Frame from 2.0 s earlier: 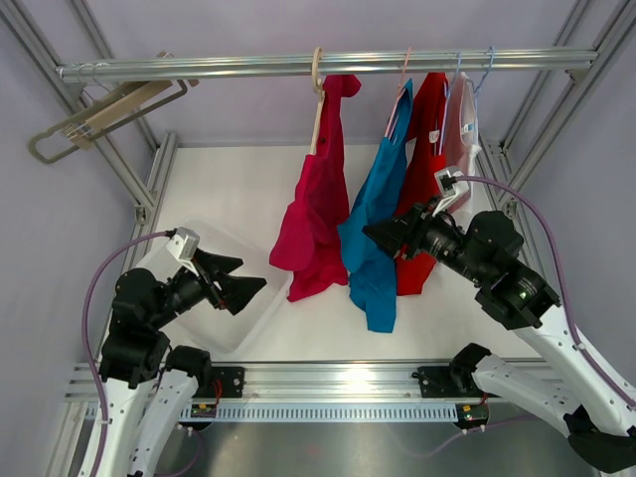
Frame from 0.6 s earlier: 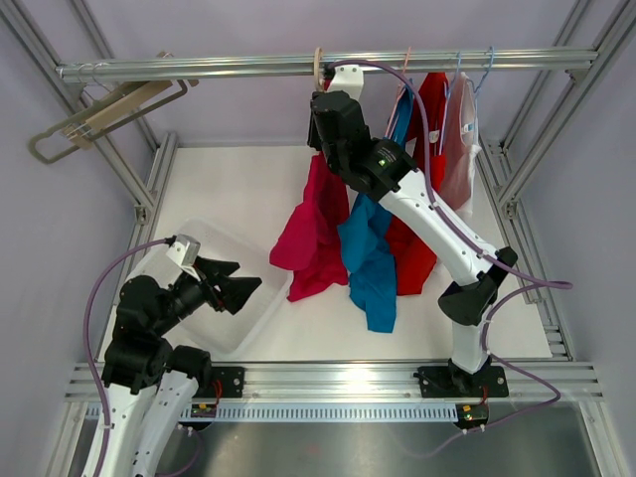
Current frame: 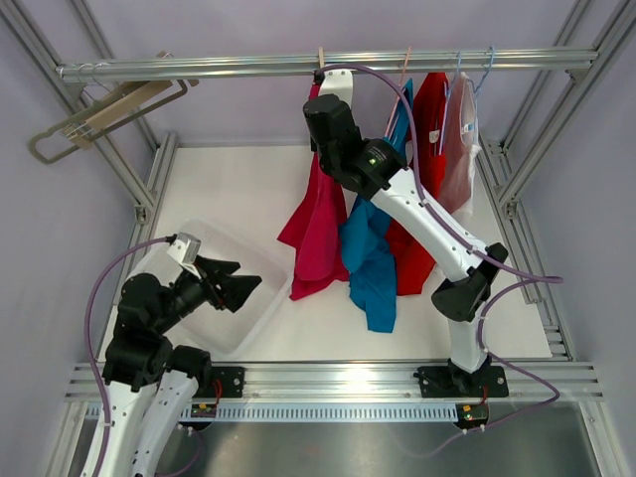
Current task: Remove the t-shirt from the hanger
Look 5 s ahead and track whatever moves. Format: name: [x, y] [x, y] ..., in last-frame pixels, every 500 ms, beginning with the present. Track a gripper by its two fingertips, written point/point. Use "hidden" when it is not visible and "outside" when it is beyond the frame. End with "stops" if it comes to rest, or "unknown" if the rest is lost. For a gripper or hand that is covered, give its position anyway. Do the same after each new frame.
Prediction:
magenta t-shirt: [318, 205] [319, 185] [320, 173] [325, 192] [328, 200] [324, 238] [316, 284] [318, 287] [317, 286] [312, 278] [304, 265]
beige plastic hanger: [320, 125] [327, 118] [334, 116] [345, 140] [349, 144] [352, 207] [345, 309] [338, 337] [331, 340] [330, 325] [329, 298]
robot's left gripper: [240, 264]/[260, 276] [245, 247]/[264, 258] [256, 244]/[273, 257] [305, 262]/[327, 280] [338, 265]/[338, 265] [336, 299]/[336, 300] [326, 272]/[326, 272] [314, 281]/[315, 281] [308, 275]/[308, 275] [303, 263]/[303, 263] [275, 277]/[278, 279]
robot's right gripper: [325, 126]/[327, 126] [328, 120]/[329, 120] [334, 118]/[336, 118] [339, 150]/[340, 150] [343, 163]/[345, 163] [363, 119]/[365, 119] [502, 149]/[502, 149] [352, 313]/[369, 313] [344, 347]/[361, 353] [325, 349]/[329, 351] [332, 314]/[338, 314]

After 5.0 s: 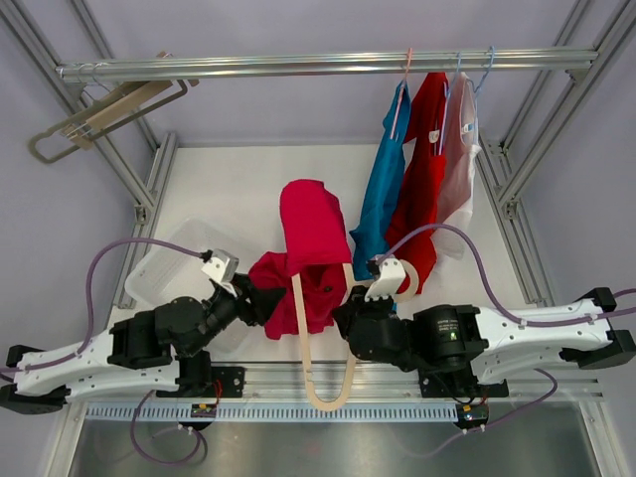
magenta t-shirt: [303, 264] [306, 255] [277, 216] [177, 163] [199, 218] [221, 271] [223, 281] stops
beige plastic hanger: [329, 296] [347, 286] [383, 275] [405, 266] [362, 256] [319, 247] [297, 249] [283, 243] [266, 221] [270, 219] [262, 186]
robot's left gripper: [268, 277]/[286, 288] [278, 259]/[313, 280] [278, 193]/[279, 194] [113, 103]/[114, 103] [216, 215]/[217, 215] [170, 248]/[209, 234] [235, 236]/[257, 226] [286, 214]/[290, 211] [280, 208]/[281, 206] [283, 207]/[284, 205] [199, 221]/[220, 220]
robot's right gripper: [334, 311]/[340, 310] [360, 296]/[366, 293] [389, 288]/[393, 286] [416, 279]/[420, 276] [366, 259]/[371, 255] [342, 252]/[346, 249] [314, 251]/[318, 247] [303, 255]/[307, 252] [312, 291]/[336, 268] [313, 292]/[317, 288] [306, 240]/[306, 240]

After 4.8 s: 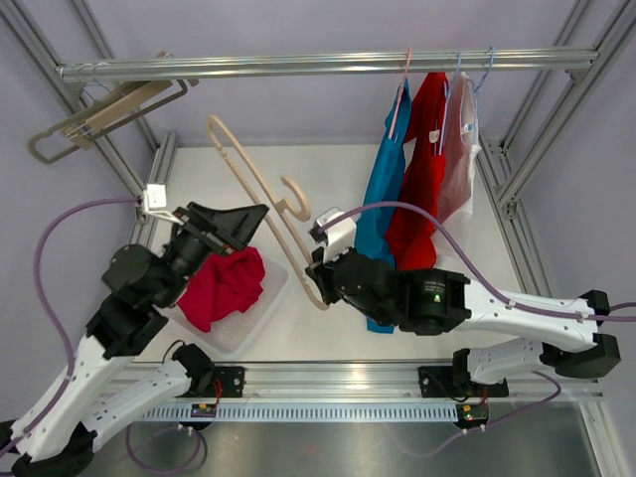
beige plastic hanger: [271, 209] [242, 139] [272, 197] [278, 206] [267, 219] [251, 220] [253, 214] [274, 215] [283, 175] [280, 144] [281, 135]
robot's left gripper: [246, 208]/[263, 205] [211, 256]/[243, 257] [220, 251]/[249, 257] [261, 208]/[285, 205] [272, 188]/[282, 183] [267, 186]/[269, 183] [264, 181]/[263, 179] [255, 201]/[260, 187] [195, 232]/[219, 232] [216, 267]/[244, 276] [217, 269]/[245, 279]
robot's right gripper: [310, 266]/[310, 266] [291, 181]/[291, 181] [317, 245]/[317, 245] [317, 259]/[317, 259] [314, 273]/[314, 273] [307, 288]/[328, 272] [298, 293]/[318, 276] [315, 275]/[315, 275] [316, 221]/[317, 221] [305, 175]/[305, 175] [295, 166]/[296, 166]

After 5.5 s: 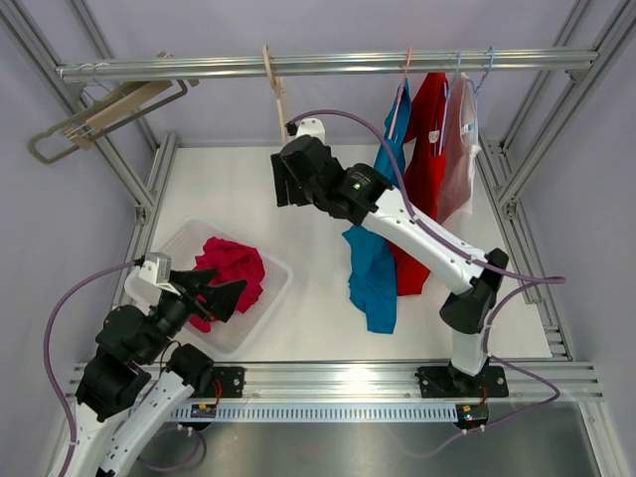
blue t-shirt: [378, 221] [378, 221] [378, 221] [379, 219] [379, 219] [380, 228] [373, 236] [380, 218] [378, 224] [375, 209] [384, 223]
pink wire hanger: [399, 109] [399, 109] [399, 109] [399, 113] [396, 127] [392, 159] [374, 188] [377, 186] [384, 176] [402, 187] [439, 245]
robot's left gripper: [217, 269]/[245, 279] [219, 269]/[247, 278] [229, 268]/[256, 278] [244, 265]/[269, 276] [253, 259]/[277, 272] [297, 267]/[319, 292] [349, 290]/[376, 320] [384, 308]/[384, 308] [368, 345]/[368, 345] [346, 316]/[347, 317] [342, 205]/[370, 216]
robot's right gripper: [281, 190]/[309, 185] [366, 145]/[377, 146] [391, 122]/[407, 125] [393, 115]/[402, 117] [396, 105]/[396, 105] [403, 146]/[403, 146] [368, 191]/[368, 191] [365, 193]/[365, 193] [378, 151]/[378, 151] [389, 167]/[389, 167] [433, 252]/[433, 252]

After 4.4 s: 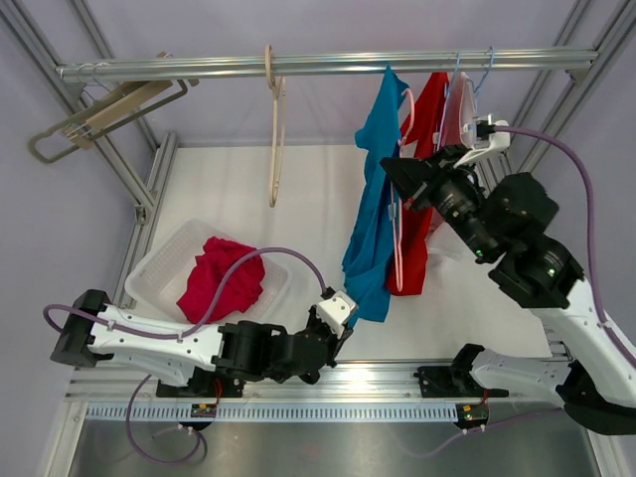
blue t-shirt: [374, 207] [383, 221] [372, 229] [279, 199] [170, 190] [218, 249] [207, 269] [223, 276] [235, 283] stops
pink wire hanger: [396, 179] [439, 241] [442, 269] [459, 294] [459, 293] [424, 285] [387, 253] [340, 180] [328, 125] [322, 129] [313, 125]
robot's left gripper: [351, 328]/[351, 329] [336, 220]/[351, 227] [398, 226]/[398, 226] [293, 182]/[294, 182] [150, 137]/[150, 137] [163, 219]/[163, 219] [169, 244]/[196, 241] [141, 239]/[184, 231] [205, 238]/[242, 248] [224, 257]/[255, 272] [235, 259]/[265, 276]
robot's right gripper: [385, 159]/[385, 159] [429, 241]/[429, 241] [434, 273]/[434, 273] [479, 309]/[479, 309] [455, 295]/[455, 295] [419, 285]/[419, 285] [373, 244]/[373, 244] [325, 162]/[325, 162] [317, 103]/[317, 103] [314, 116]/[320, 117] [363, 131]/[377, 132]

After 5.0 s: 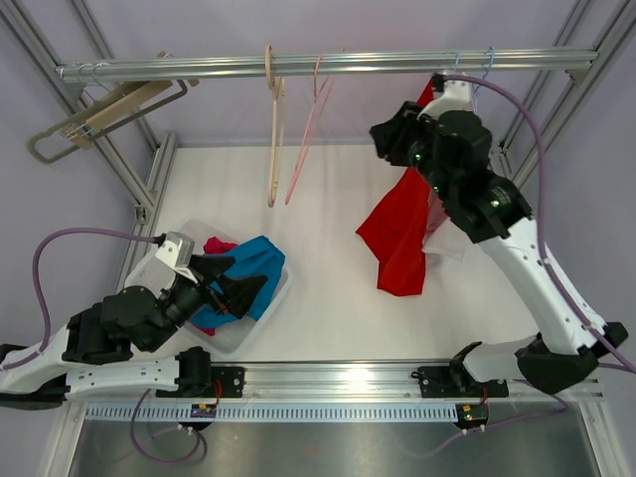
red t-shirt: [406, 199] [406, 197] [410, 192] [410, 192] [410, 191] [406, 187] [395, 214] [385, 217] [388, 208] [385, 204] [381, 184]
light blue wire hanger: [443, 111] [440, 110] [436, 107] [439, 109] [442, 109] [439, 111] [421, 163] [405, 164] [414, 147] [425, 162] [465, 208]
robot's left gripper: [236, 259]/[266, 276] [255, 262]/[286, 282] [271, 269]/[302, 291] [276, 268]/[306, 291] [277, 268]/[307, 291] [285, 269]/[314, 292] [321, 283]/[350, 310] [368, 283]/[397, 311] [386, 304]/[386, 304] [354, 317]/[354, 317] [354, 195]/[382, 208]
robot's right gripper: [374, 129]/[384, 130] [438, 129]/[453, 134] [429, 131]/[444, 135] [426, 124]/[440, 127] [436, 127]/[436, 127] [435, 118]/[435, 118] [411, 177]/[411, 177] [395, 179]/[395, 179] [408, 155]/[408, 155] [407, 151]/[407, 151] [485, 264]/[485, 264]

